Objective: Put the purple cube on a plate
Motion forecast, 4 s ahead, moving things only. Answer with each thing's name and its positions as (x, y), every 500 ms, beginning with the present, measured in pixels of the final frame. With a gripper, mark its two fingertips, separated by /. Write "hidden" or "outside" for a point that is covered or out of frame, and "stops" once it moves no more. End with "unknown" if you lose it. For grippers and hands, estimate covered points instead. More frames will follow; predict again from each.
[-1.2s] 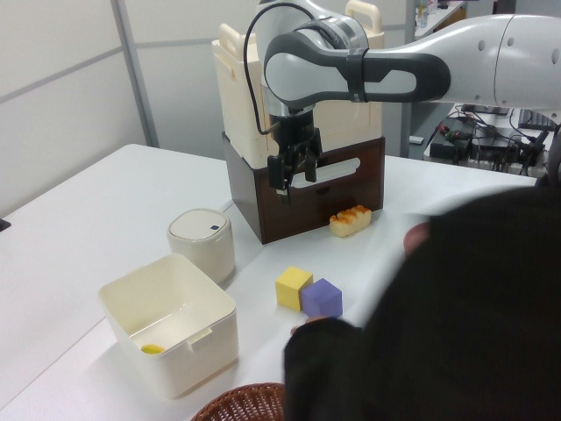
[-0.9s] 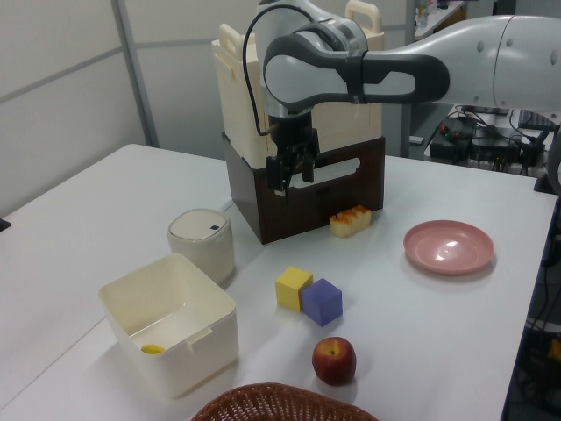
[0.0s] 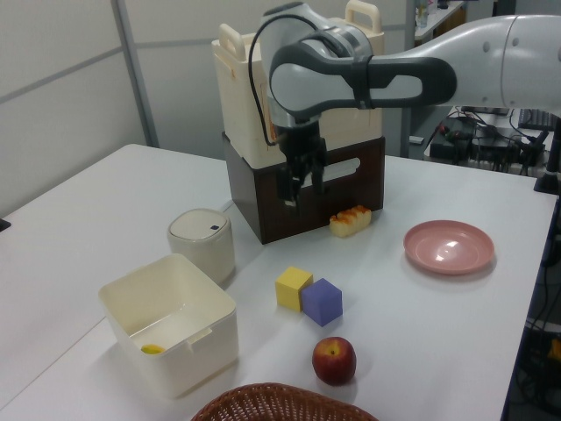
purple cube: (322, 302) (322, 302) (322, 302) (320, 296) (330, 274) (363, 226) (378, 211) (417, 219) (438, 234)
gripper: (318, 192)/(297, 214) (337, 233)/(313, 255) (337, 276)/(308, 297) (337, 290)/(311, 312) (335, 267)/(319, 282) (380, 220)/(366, 232) (388, 199)/(375, 211) (432, 210)/(423, 222) (448, 219)/(439, 233)

